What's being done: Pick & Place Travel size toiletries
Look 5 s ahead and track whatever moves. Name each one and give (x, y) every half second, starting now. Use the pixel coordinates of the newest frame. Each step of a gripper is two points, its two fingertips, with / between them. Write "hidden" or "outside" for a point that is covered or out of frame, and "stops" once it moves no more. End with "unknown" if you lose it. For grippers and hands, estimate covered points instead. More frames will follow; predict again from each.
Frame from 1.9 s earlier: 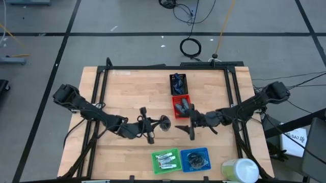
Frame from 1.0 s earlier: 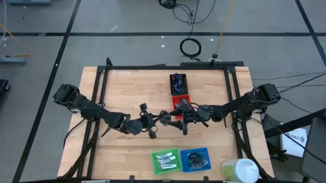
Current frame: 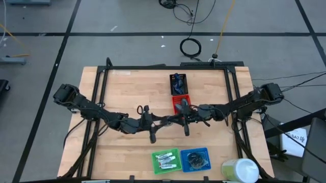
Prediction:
dark item in clear plastic pouch: (167, 121) (184, 144) (196, 159) stops
robot's left gripper: (166, 119)/(167, 123) (159, 112)/(163, 125) (159, 109)/(163, 120) (159, 110)/(163, 119) (159, 109)/(163, 119) (155, 113)/(156, 124) (140, 115)/(139, 126) (134, 112)/(132, 121) (135, 106)/(133, 116) (135, 104)/(133, 113) (135, 104)/(134, 113)
robot's right gripper: (169, 119)/(169, 118) (188, 138)/(188, 137) (198, 155)/(198, 154) (198, 159)/(197, 154) (206, 170)/(199, 159) (232, 162)/(221, 152) (236, 149)/(226, 140) (227, 140)/(219, 131) (215, 126)/(211, 116) (206, 116)/(204, 107) (204, 114)/(203, 105)

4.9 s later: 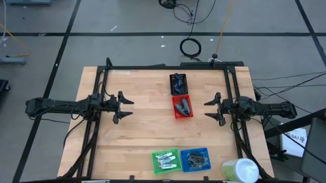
robot's left gripper: (135, 104)/(134, 113) (135, 102)/(135, 111) (133, 102)/(133, 111) (130, 99)/(130, 108) stops

